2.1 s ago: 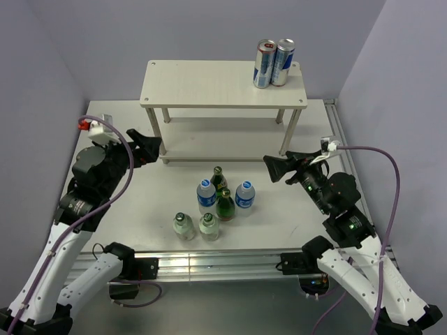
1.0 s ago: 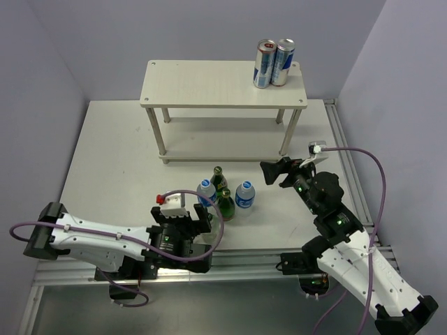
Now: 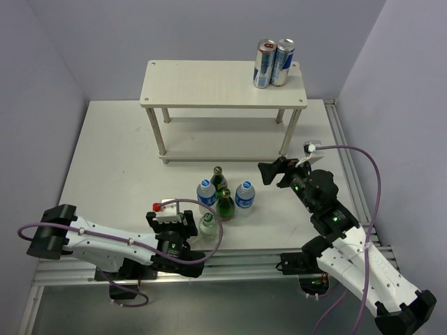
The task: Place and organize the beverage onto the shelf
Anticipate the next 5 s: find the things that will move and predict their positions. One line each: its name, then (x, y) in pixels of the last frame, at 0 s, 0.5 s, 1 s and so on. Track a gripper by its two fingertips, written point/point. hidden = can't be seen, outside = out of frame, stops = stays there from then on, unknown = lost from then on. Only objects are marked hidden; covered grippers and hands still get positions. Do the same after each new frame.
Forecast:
clear glass bottle: (184, 227) (184, 227) (183, 220) (182, 206) (171, 166) (165, 100) (165, 63) (164, 65) stops
robot's left gripper: (167, 212)/(190, 211) (174, 211)/(182, 211) (174, 210)/(183, 209) (175, 191)/(184, 190) (167, 156)/(177, 156) (154, 59)/(166, 59) (158, 40)/(168, 41) (152, 40)/(162, 39) (138, 41)/(170, 37) (128, 61)/(164, 57) (175, 174)/(201, 180)

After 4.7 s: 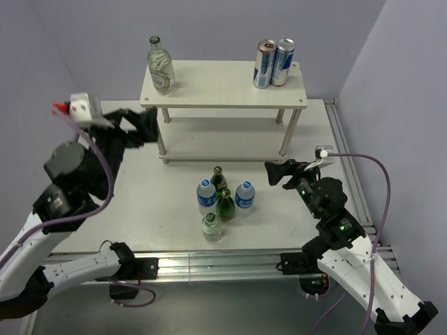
clear glass bottle: (212, 227) (212, 227) (212, 227) (211, 227) (207, 227) (205, 226) (190, 185) (172, 117) (188, 81) (186, 66) (187, 65)
robot's left gripper: (126, 110)/(158, 107) (187, 195)/(212, 204) (193, 210)/(218, 219) (200, 214)/(218, 219) (202, 210)/(209, 211) (199, 213)/(206, 215) (200, 183)/(209, 186) (157, 95)/(168, 96) (195, 52)/(204, 54) (178, 43)/(187, 44) (174, 39)/(200, 40)

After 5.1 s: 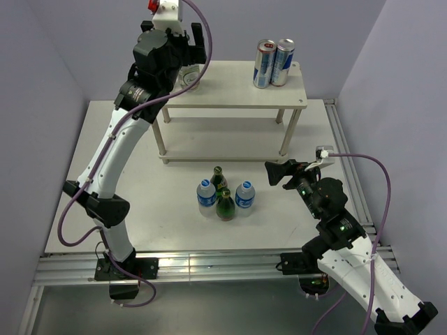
blue-label plastic bottle: (207, 198) (207, 198) (207, 198) (207, 198) (207, 198) (204, 197) (204, 195) (202, 194) (185, 177) (176, 153) (178, 140)
robot's left gripper: (172, 38)/(203, 39) (186, 87)/(220, 93) (183, 178)/(209, 185) (189, 181)/(215, 187) (189, 184)/(215, 188) (189, 194)/(214, 198) (192, 196)/(215, 199) (201, 193)/(210, 195) (179, 179)/(190, 179) (169, 150)/(181, 150) (171, 138)/(182, 137)

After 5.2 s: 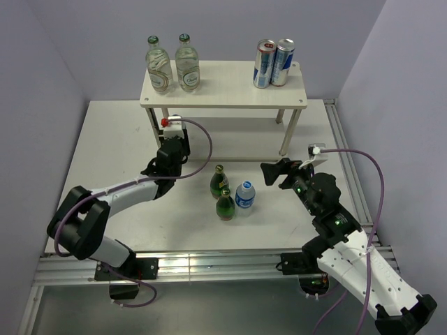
green glass bottle: (219, 183) (219, 183) (219, 183) (219, 183) (219, 183) (219, 183) (221, 182) (224, 180) (226, 177) (229, 173) (233, 168)
green glass bottle: (226, 206) (226, 206) (226, 206) (226, 206) (227, 206) (231, 206) (238, 206) (244, 206) stops
blue-label plastic bottle: (244, 198) (244, 198) (244, 198) (244, 198) (245, 198) (250, 197) (256, 195) (261, 194) stops
robot's left gripper: (173, 136)/(184, 136) (174, 131)/(184, 130) (166, 126)/(191, 123) (181, 144)/(207, 145) (189, 187)/(213, 192) (197, 194)/(220, 200) (210, 189)/(232, 195) (216, 183)/(233, 187) (218, 180)/(234, 185) stops

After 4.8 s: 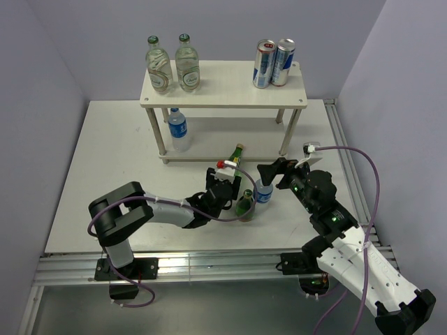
green glass bottle: (232, 168) (234, 169) (242, 190) (243, 194) (242, 195) (238, 195) (234, 192) (235, 154) (241, 148) (240, 145) (225, 151)
green glass bottle: (245, 207) (248, 210) (251, 214) stops
robot's left gripper: (219, 175)/(235, 180) (218, 176)/(240, 182) (226, 169)/(247, 175) (224, 173)/(245, 184) (234, 179)/(252, 192) (232, 189)/(246, 197) (223, 186)/(238, 194) (227, 155)/(245, 161) (234, 149)/(250, 156) (239, 146)/(254, 154) (217, 152)/(233, 161)
robot's right gripper: (259, 165)/(280, 164) (259, 165)/(279, 164) (259, 164)/(280, 163) (259, 164)/(280, 163) (260, 164)/(280, 163) (260, 164)/(281, 164) (259, 165)/(280, 164) (258, 166)/(279, 165) (259, 167)/(280, 167) (255, 167)/(276, 167) (252, 172)/(269, 164)

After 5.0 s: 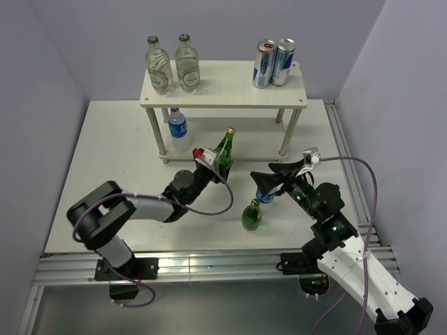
green glass bottle: (223, 151) (224, 158) (225, 163) (225, 168) (227, 166) (233, 168) (242, 151) (255, 141) (261, 134) stops
robot's left gripper: (217, 151)/(233, 161) (222, 155)/(234, 169) (224, 161)/(235, 176) (224, 166)/(235, 180) (225, 165)/(235, 179) (226, 146)/(241, 165) (216, 152)/(233, 170) (204, 158)/(221, 177) (203, 161)/(220, 179) (199, 162)/(217, 177) (198, 165)/(217, 179)
robot's right gripper: (251, 172)/(268, 164) (242, 164)/(259, 156) (236, 149)/(251, 141) (230, 142)/(234, 140) (231, 141)/(236, 140) (237, 144)/(243, 143) (246, 122)/(253, 121) (256, 116)/(264, 116) (262, 111)/(270, 112) (257, 105)/(282, 109) (269, 109)/(296, 116)

